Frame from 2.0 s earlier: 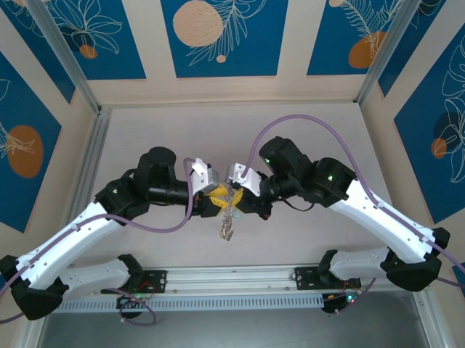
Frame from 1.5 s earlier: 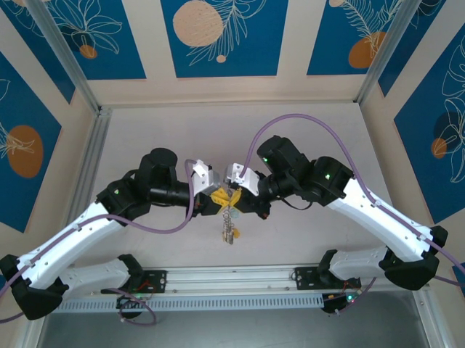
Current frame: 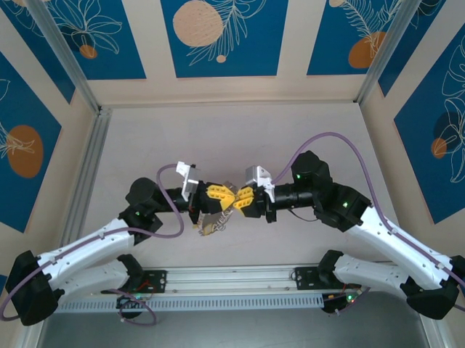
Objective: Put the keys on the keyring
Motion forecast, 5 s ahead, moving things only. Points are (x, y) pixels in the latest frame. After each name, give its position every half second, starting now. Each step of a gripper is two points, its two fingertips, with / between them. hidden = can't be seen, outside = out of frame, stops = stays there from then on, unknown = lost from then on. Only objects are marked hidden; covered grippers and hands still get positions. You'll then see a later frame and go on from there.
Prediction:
metal keyring plate with small rings: (217, 208) (223, 209) (234, 212) (235, 212) (224, 201) (226, 203) (229, 205) (232, 210) (232, 209) (232, 213) (230, 216)
key with light blue tag: hidden hidden (239, 212) (238, 206) (232, 205) (235, 206) (238, 207) (237, 208) (237, 209) (238, 213) (237, 215)
robot's left gripper: (234, 197)/(234, 197) (232, 195)/(232, 195) (232, 195)/(232, 195) (232, 194)/(232, 195) (234, 192)/(234, 192) (233, 192)/(233, 192) (233, 193)/(233, 193) (232, 192)/(232, 192) (220, 188)/(221, 197) (226, 197)/(226, 208) (229, 197)/(230, 208)
robot's right gripper: (233, 205)/(233, 202) (232, 207)/(232, 200) (236, 206)/(236, 199) (237, 202)/(237, 201) (232, 201)/(232, 201) (243, 205)/(244, 193) (237, 197)/(238, 187) (236, 195)/(236, 195) (240, 197)/(240, 197) (237, 203)/(237, 203) (236, 206)/(236, 206)

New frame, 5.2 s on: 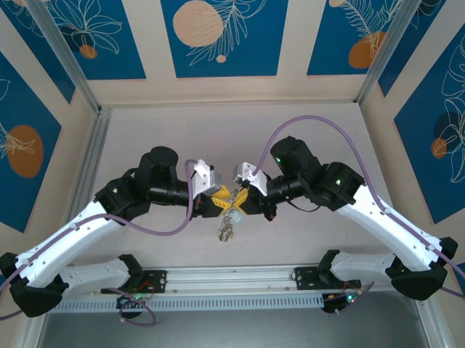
robot's left gripper: (230, 197)/(231, 206) (231, 202)/(231, 202) (233, 203)/(233, 203) (235, 198)/(235, 199) (237, 192)/(237, 194) (230, 187)/(231, 194) (228, 196)/(229, 204) (232, 196)/(233, 205) (235, 202)/(235, 202) stops

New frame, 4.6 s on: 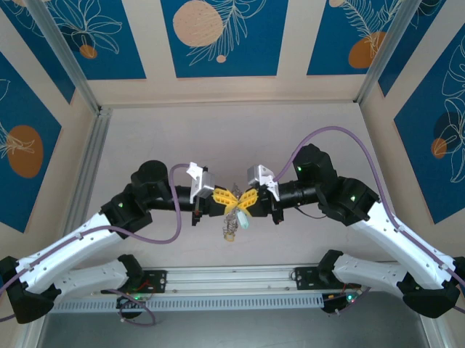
robot's left gripper: (237, 203)/(237, 203) (238, 199)/(238, 199) (237, 197)/(237, 197) (237, 194)/(237, 195) (237, 193)/(237, 193) (235, 196)/(235, 199) (231, 191)/(231, 202) (233, 198)/(233, 209) (238, 199)/(237, 208) (238, 199)/(237, 206) (236, 206)/(236, 207)

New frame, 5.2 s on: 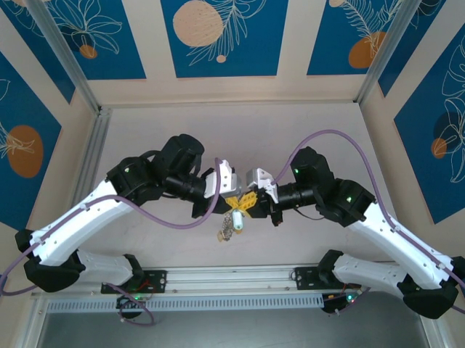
key with light blue tag: (238, 219) (240, 217) (242, 217) (242, 217) (242, 216) (242, 214) (241, 212) stops
robot's right gripper: (239, 208)/(239, 208) (240, 207)/(240, 207) (242, 206)/(242, 206) (242, 205)/(242, 205) (243, 205)/(243, 205) (248, 209)/(248, 205) (246, 211)/(246, 203) (242, 208)/(243, 197) (242, 203)/(242, 200) stops

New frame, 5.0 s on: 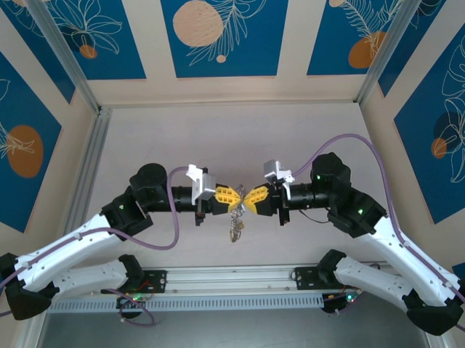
metal keyring plate with small rings: (237, 213) (237, 214) (237, 216) (240, 216) (238, 215) (238, 214) (239, 212) (237, 207) (233, 204) (231, 207) (233, 213)
robot's left gripper: (239, 199)/(239, 199) (239, 200)/(239, 201) (240, 200)/(240, 200) (239, 201)/(239, 201) (240, 199)/(240, 199) (241, 198)/(241, 198) (241, 198)/(241, 198) (220, 180)/(222, 189) (225, 187)/(227, 197) (230, 191)/(231, 201) (233, 197)/(233, 197)
robot's right gripper: (244, 201)/(244, 201) (242, 202)/(242, 202) (241, 202)/(241, 200) (246, 200)/(246, 194) (252, 207)/(252, 194) (245, 207)/(244, 197) (243, 201)/(243, 201) (242, 191)/(242, 191) (238, 195)/(238, 195) (236, 197)/(236, 197) (237, 199)/(237, 198)

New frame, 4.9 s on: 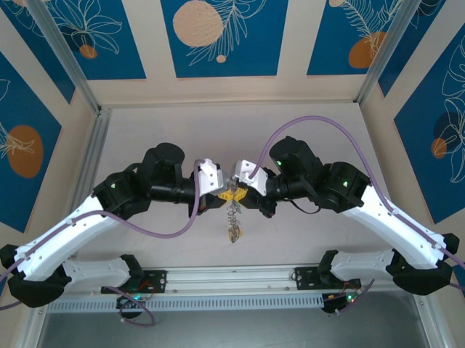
metal keyring plate with small rings: (233, 212) (233, 216) (235, 218) (235, 216) (231, 212) (235, 204) (227, 200) (231, 209) (234, 215) stops
key with light blue tag: (237, 207) (237, 211) (241, 210) (242, 210) (238, 208) hidden (231, 199) hidden hidden hidden hidden
robot's left gripper: (232, 197)/(232, 197) (229, 201)/(229, 201) (232, 197)/(232, 197) (233, 195)/(233, 195) (233, 194)/(233, 194) (234, 186)/(234, 186) (227, 187)/(227, 187) (251, 189)/(251, 189) (248, 185)/(258, 193) (184, 162)/(210, 171) (130, 168)/(158, 167)
robot's right gripper: (236, 198)/(236, 198) (250, 202)/(252, 189) (251, 205)/(253, 194) (246, 210)/(246, 199) (242, 213)/(241, 202) (241, 208)/(240, 197) (258, 190)/(273, 174) (279, 174)/(301, 165) (285, 171)/(310, 166) (294, 171)/(319, 172) (291, 176)/(316, 172)

